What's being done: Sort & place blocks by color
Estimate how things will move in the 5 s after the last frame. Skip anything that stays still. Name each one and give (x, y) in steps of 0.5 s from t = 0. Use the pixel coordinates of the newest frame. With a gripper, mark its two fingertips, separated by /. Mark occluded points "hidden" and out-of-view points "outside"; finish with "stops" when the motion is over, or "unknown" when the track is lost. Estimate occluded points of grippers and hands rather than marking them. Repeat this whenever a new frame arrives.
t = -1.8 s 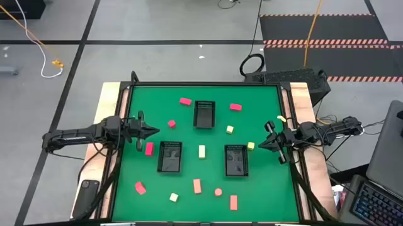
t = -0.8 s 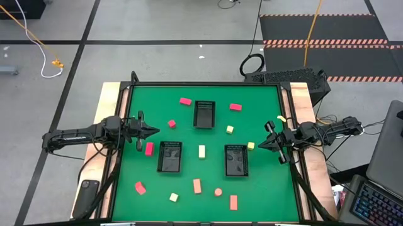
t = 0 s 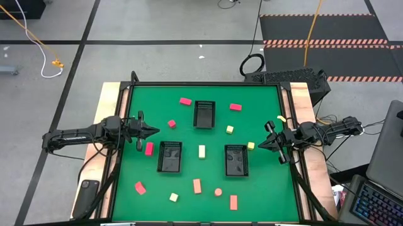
robot's left gripper: (160, 131)/(160, 131) (159, 129)/(159, 129) (157, 126)/(157, 126) (157, 120)/(157, 124) (159, 108)/(162, 117) (168, 100)/(173, 107) (173, 104)/(177, 111) (167, 106)/(172, 112) (167, 112)/(172, 118) (168, 117)/(173, 122) (170, 119)/(174, 125)
robot's right gripper: (259, 147)/(259, 147) (259, 147)/(259, 147) (259, 147)/(259, 147) (258, 141)/(258, 141) (250, 131)/(252, 121) (234, 119)/(240, 107) (226, 114)/(232, 102) stops

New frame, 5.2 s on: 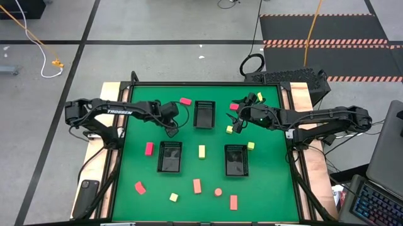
small pink cube: hidden hidden hidden hidden (187, 112) (194, 109) (201, 109) (203, 109) (203, 109) (203, 110) (204, 113)
robot's left gripper: (169, 122)/(173, 127) (169, 121)/(173, 127) (170, 123)/(174, 129) (171, 122)/(173, 126) (185, 112)/(187, 116) (197, 107)/(198, 111) (203, 108)/(205, 113) stops

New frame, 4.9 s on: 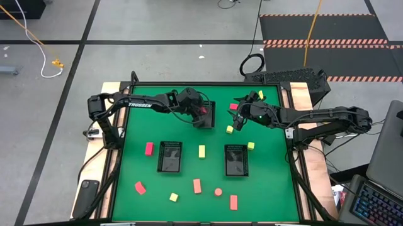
small pink cube: (203, 110) (208, 121) stops
small yellow cube: (230, 129) (230, 129) (230, 129) (230, 129) (230, 129) hidden hidden (230, 129) (229, 129) (230, 128) (233, 140)
robot's left gripper: (203, 108)/(205, 113) (199, 101)/(203, 111) (190, 107)/(193, 116) (185, 117)/(187, 125) (184, 120)/(185, 128) (184, 123)/(185, 132) (184, 123)/(185, 132) (184, 123)/(185, 132) (184, 123)/(185, 132) (184, 123)/(185, 131) (184, 118)/(186, 127)
robot's right gripper: (227, 110)/(233, 99) (227, 110)/(233, 99) (228, 111)/(234, 100) (229, 116)/(234, 105) (225, 120)/(229, 109) (226, 127)/(229, 117) (227, 133)/(231, 122) (227, 133)/(230, 123) (227, 132)/(229, 125) (227, 130)/(229, 126) (231, 142)/(232, 136)

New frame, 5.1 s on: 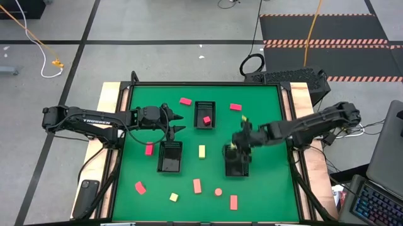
small yellow cube: (234, 145) hidden hidden hidden (240, 154) stops
pink rectangular block: (149, 149) (149, 149) (149, 149) (149, 149) (149, 149) (151, 150) (155, 151) (156, 151) (157, 135) (156, 128) (156, 124)
robot's left gripper: (184, 118)/(186, 127) (181, 120)/(184, 128) (168, 124)/(173, 130) (150, 128)/(157, 132) (145, 144)/(153, 148) (146, 147)/(154, 151) (145, 146)/(153, 150) (146, 146)/(154, 150) (144, 131)/(152, 134) (147, 117)/(155, 120) (151, 118)/(159, 120)
robot's right gripper: (234, 148)/(234, 143) (235, 157)/(236, 149) (224, 144)/(226, 129) (227, 122)/(231, 108) stops

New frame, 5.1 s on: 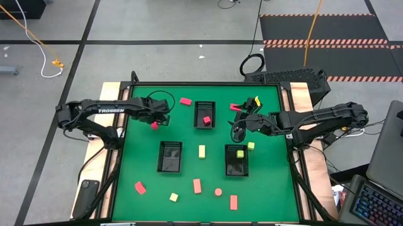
pink rectangular block: (156, 123) (156, 123) (156, 124) hidden (201, 104) hidden (203, 112) stops
robot's left gripper: (151, 119)/(159, 121) (152, 121)/(160, 124) (157, 119)/(161, 121) (189, 99)/(193, 102) (202, 105)/(205, 109) (197, 99)/(204, 108) (181, 93)/(187, 99) (180, 97)/(185, 103) (180, 94)/(185, 100) (184, 97)/(186, 104) (183, 98)/(185, 105)
robot's right gripper: (228, 120)/(233, 107) (228, 121)/(233, 107) (228, 119)/(234, 106) (229, 117)/(234, 104) (229, 117)/(234, 104) (229, 117)/(235, 104) (229, 116)/(234, 103) (228, 112)/(234, 99) stops

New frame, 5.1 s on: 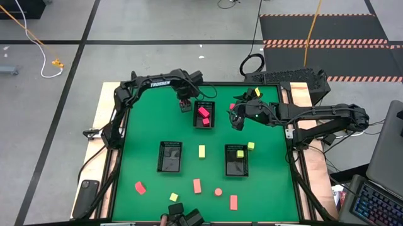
pink rectangular block: (185, 101) hidden hidden hidden (203, 111) (204, 115) (203, 118) stops
robot's left gripper: (183, 99)/(185, 106) (185, 99)/(186, 107) (183, 104)/(183, 105) (180, 100)/(181, 102) (194, 111)/(194, 113) (200, 107)/(201, 111) (194, 104)/(197, 112) (199, 108)/(201, 116) (190, 116)/(191, 123) (182, 121)/(183, 128) (179, 122)/(179, 129)

